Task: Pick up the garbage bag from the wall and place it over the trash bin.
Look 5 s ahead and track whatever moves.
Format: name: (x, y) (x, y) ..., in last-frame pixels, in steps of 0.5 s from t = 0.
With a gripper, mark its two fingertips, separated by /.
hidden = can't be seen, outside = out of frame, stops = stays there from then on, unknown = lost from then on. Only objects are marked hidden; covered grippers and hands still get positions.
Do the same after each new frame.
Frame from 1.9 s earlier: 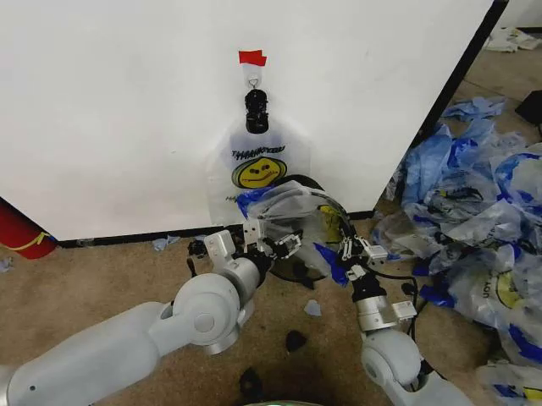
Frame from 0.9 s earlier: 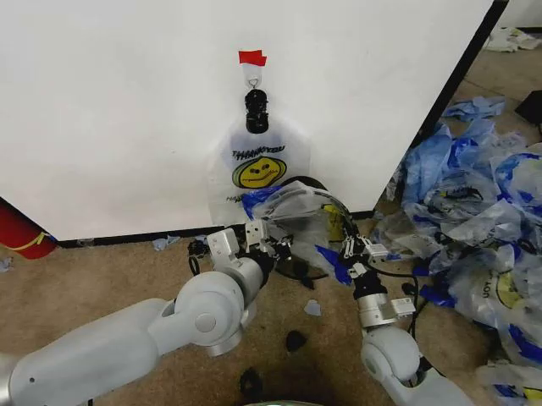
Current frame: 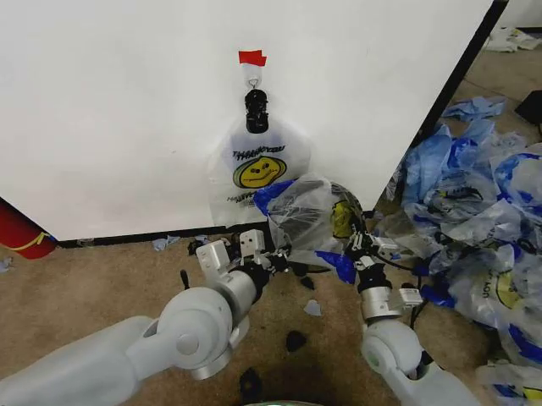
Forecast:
translucent smiley garbage bag with blue handles: (311, 222) (319, 217) (328, 211) (338, 205) (340, 205) (337, 207) (335, 210) (330, 213) (327, 213) (328, 214) (332, 214)
round black trash bin: (315, 226) (324, 217) (334, 209) (343, 201) (345, 200) (342, 203) (339, 206) (334, 208) stops
robot's left gripper: (291, 247)/(291, 247) (282, 251)/(282, 251) (284, 251)/(284, 251) (290, 254)/(304, 250) (281, 260)/(310, 251) (281, 256)/(311, 245) (267, 262)/(297, 251) (289, 237)/(321, 227) (304, 232)/(338, 227) (309, 233)/(344, 230) (287, 236)/(323, 235)
robot's right gripper: (357, 213)/(357, 213) (366, 207)/(366, 207) (384, 198)/(384, 198) (382, 196)/(382, 196) (388, 193)/(388, 193) (377, 202)/(377, 202) (378, 200)/(378, 199) (374, 199)/(373, 199) (372, 193)/(372, 193) (375, 195)/(375, 195) (381, 193)/(380, 193)

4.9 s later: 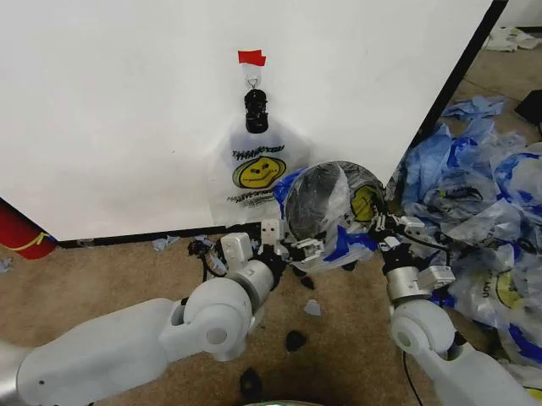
robot's left gripper: (289, 235)/(324, 233) (303, 237)/(340, 234) (306, 232)/(342, 231) (309, 236)/(347, 234) (308, 230)/(346, 226) (324, 234)/(363, 230) (324, 234)/(363, 231) (310, 235)/(341, 232) (323, 233)/(333, 232) (354, 226)/(362, 224) (333, 228)/(363, 222)

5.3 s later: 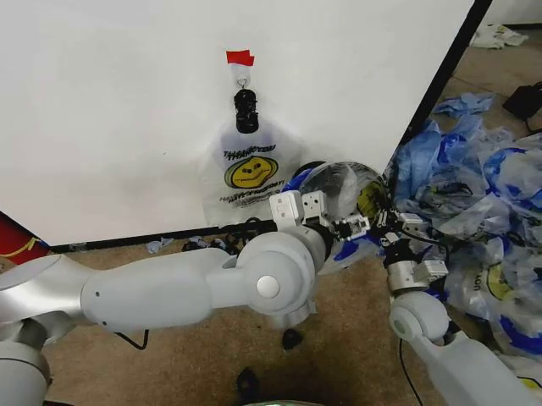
translucent smiley garbage bag with blue handles: (339, 214) (339, 213) (339, 212) (340, 211) (341, 211) (343, 209) (348, 207) (351, 206) (347, 208) (345, 213) (350, 219)
round black trash bin: (340, 209) (340, 209) (341, 208) (342, 208) (342, 207) (343, 206) (345, 204) (346, 203) (346, 206) (346, 211) (352, 218)
robot's left gripper: (322, 226)/(363, 217) (326, 238)/(366, 228) (331, 241)/(371, 230) (330, 240)/(369, 230) (342, 239)/(362, 234) (350, 235)/(351, 235) (355, 233)/(355, 233) (357, 230)/(357, 230) (354, 234)/(354, 234) (355, 237)/(355, 237) (356, 240)/(356, 240)
robot's right gripper: (382, 192)/(382, 192) (382, 191)/(382, 191) (383, 190)/(383, 190) (385, 190)/(385, 189) (388, 189)/(387, 189) (388, 188)/(388, 188) (390, 186)/(390, 186) (391, 187)/(391, 187) (389, 191)/(389, 191) (387, 198)/(387, 198) (394, 207)/(394, 207)

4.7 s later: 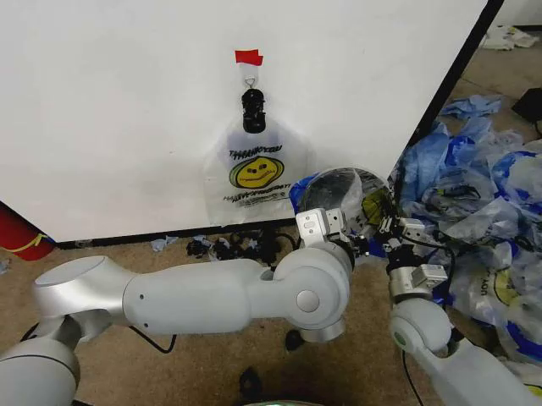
translucent smiley garbage bag with blue handles: (345, 216) (354, 222) (364, 218) (374, 215) (381, 215) (388, 213) (393, 212) (391, 212) (386, 212) (387, 215) (390, 218)
round black trash bin: (346, 214) (356, 221) (366, 216) (375, 211) (382, 210) (390, 210) (395, 210) (392, 210) (388, 211) (388, 213) (391, 217)
robot's left gripper: (356, 238)/(356, 238) (360, 244)/(360, 244) (368, 262)/(368, 262) (356, 269)/(356, 269) (346, 275)/(346, 275) (340, 276)/(340, 276) (332, 274)/(332, 274) (326, 272)/(326, 272) (317, 271)/(317, 271) (322, 266)/(326, 265) (318, 278)/(343, 273)
robot's right gripper: (389, 199)/(389, 199) (397, 211)/(397, 211) (405, 215)/(405, 215) (420, 213)/(420, 213) (428, 212)/(428, 212) (436, 216)/(436, 216) (448, 214)/(448, 213) (444, 214)/(444, 214) (434, 216)/(433, 216) (431, 220)/(431, 220) (436, 219)/(436, 219)

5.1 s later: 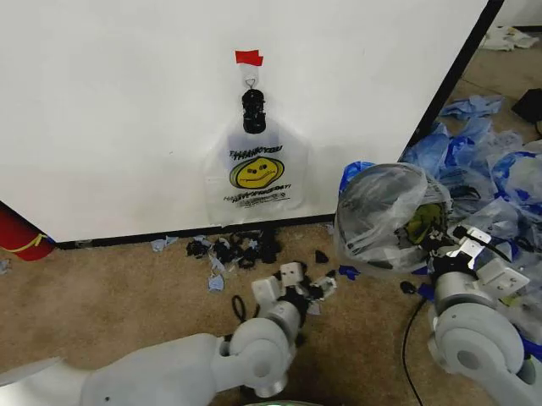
translucent smiley garbage bag with blue handles: (391, 219) (373, 228) (364, 233) (364, 232) (361, 232) (358, 233) (356, 236) (354, 238) (351, 239) (351, 239) (357, 235)
round black trash bin: (392, 217) (374, 227) (365, 233) (365, 232) (362, 232) (360, 233) (358, 235) (356, 237) (353, 238) (352, 239) (358, 236)
robot's left gripper: (304, 277)/(331, 272) (285, 223)/(318, 212) (357, 226)/(378, 225) (362, 220)/(362, 220) (357, 222)/(357, 222) (354, 218)/(354, 218) (351, 214)/(351, 214) (349, 215)/(349, 215) (346, 216)/(346, 216) (342, 215)/(342, 215) (384, 235)/(384, 235)
robot's right gripper: (437, 221)/(437, 221) (413, 233)/(413, 232) (404, 224)/(404, 224) (411, 224)/(411, 224) (407, 220)/(407, 220) (408, 219)/(408, 219) (406, 221)/(406, 221) stops

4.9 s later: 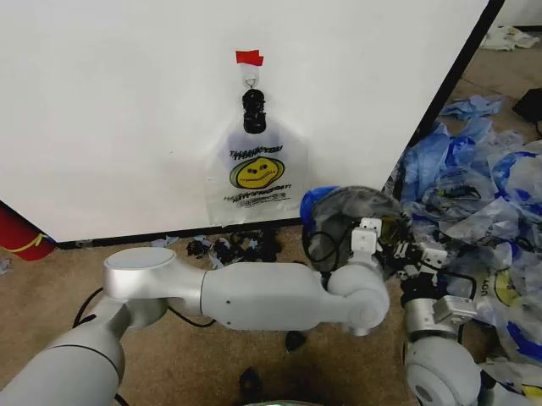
translucent smiley garbage bag with blue handles: (357, 234) (361, 240) (363, 239) (369, 239) (375, 239) (372, 237) (365, 238) (360, 240) stops
round black trash bin: (357, 235) (362, 239) (364, 238) (370, 238) (375, 238) (373, 236) (367, 237) (361, 239) stops
robot's left gripper: (379, 235)/(379, 235) (373, 227)/(373, 227) (348, 223)/(348, 223) (374, 229)/(374, 229) (359, 188)/(360, 188) (292, 179)/(310, 172) (299, 188)/(327, 176) (302, 197)/(329, 188) (307, 201)/(334, 192) (311, 198)/(330, 191) (314, 195)/(318, 194)
robot's right gripper: (402, 224)/(402, 224) (404, 227)/(404, 227) (409, 225)/(409, 225) (416, 228)/(416, 228) (423, 231)/(423, 231) (414, 226)/(413, 226) (406, 226)/(406, 226) stops

